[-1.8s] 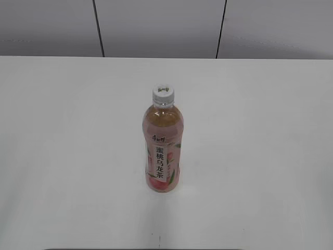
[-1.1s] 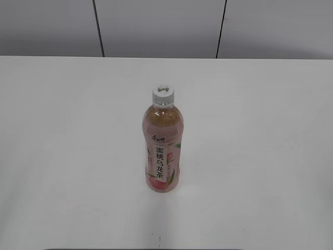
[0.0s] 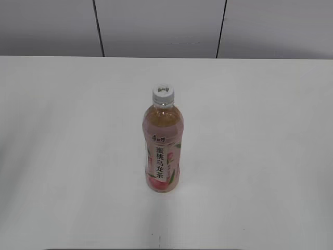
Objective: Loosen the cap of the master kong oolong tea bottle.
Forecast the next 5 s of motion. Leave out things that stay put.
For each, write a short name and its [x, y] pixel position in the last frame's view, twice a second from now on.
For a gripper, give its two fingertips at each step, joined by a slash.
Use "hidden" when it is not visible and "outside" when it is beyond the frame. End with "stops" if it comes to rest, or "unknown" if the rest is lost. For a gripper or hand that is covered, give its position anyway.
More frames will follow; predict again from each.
robot's left gripper: outside outside [48, 71]/[63, 74] [83, 112]/[99, 126] [95, 120]/[114, 144] [132, 121]/[148, 151] [152, 117]/[168, 146] [168, 116]/[184, 143] [171, 123]/[182, 141] stops

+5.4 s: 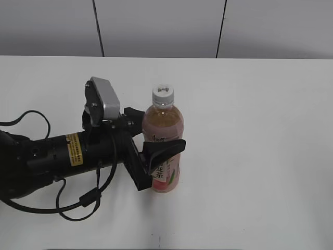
robot's right gripper: outside outside [282, 24]/[303, 16] [178, 51]/[200, 42] [150, 67]/[172, 62] [155, 78]/[178, 72] [153, 95]/[175, 87] [156, 95]/[169, 88] [160, 96]/[162, 82] [167, 95]/[155, 82] [169, 93]/[151, 86]

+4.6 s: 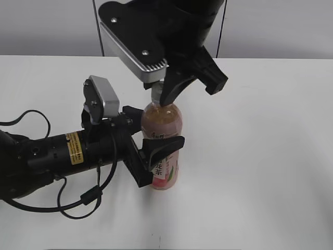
robot's right gripper: [167, 95]/[154, 83] [169, 92]/[151, 86] [171, 94]/[150, 81] [162, 89]/[150, 59] [139, 71]/[157, 52] [145, 82]/[169, 70] [148, 85]/[174, 74] [148, 96]/[168, 86] [156, 96]/[164, 86] [164, 98]/[155, 85] [168, 94]/[151, 86]

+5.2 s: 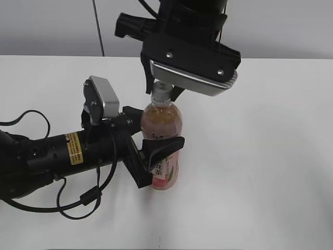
white bottle cap: [162, 90] [162, 89] [163, 89] [163, 89] [163, 87] [165, 87] [167, 83] [170, 77] [201, 64] [259, 107] [270, 147]
robot's right gripper: [169, 92]/[151, 87] [171, 87]/[154, 87] [171, 86]/[154, 87] [171, 84]/[155, 87] [172, 85]/[154, 85] [177, 86]/[151, 79] [173, 85]/[157, 79] [175, 79]/[159, 72] [208, 68]/[195, 59] [263, 112]/[253, 103] [271, 150]/[264, 141]

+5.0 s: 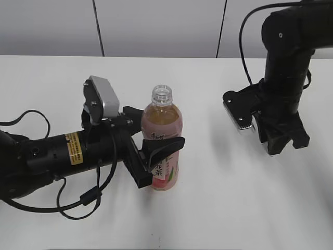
white bottle cap: [270, 147] [263, 160] [258, 170] stops
robot's left gripper: [170, 121]/[181, 138] [170, 121]/[181, 138] [170, 121]/[181, 138] [170, 121]/[181, 139] [169, 120]/[182, 140] [167, 117]/[182, 139] [166, 111]/[182, 132] [163, 80]/[181, 100] [158, 52]/[178, 74] [142, 8]/[166, 32] outside
robot's right gripper: [271, 150]/[264, 141] [261, 164]/[254, 153] [258, 144]/[257, 125] [244, 107]/[263, 97] [318, 82]/outside outside outside stops

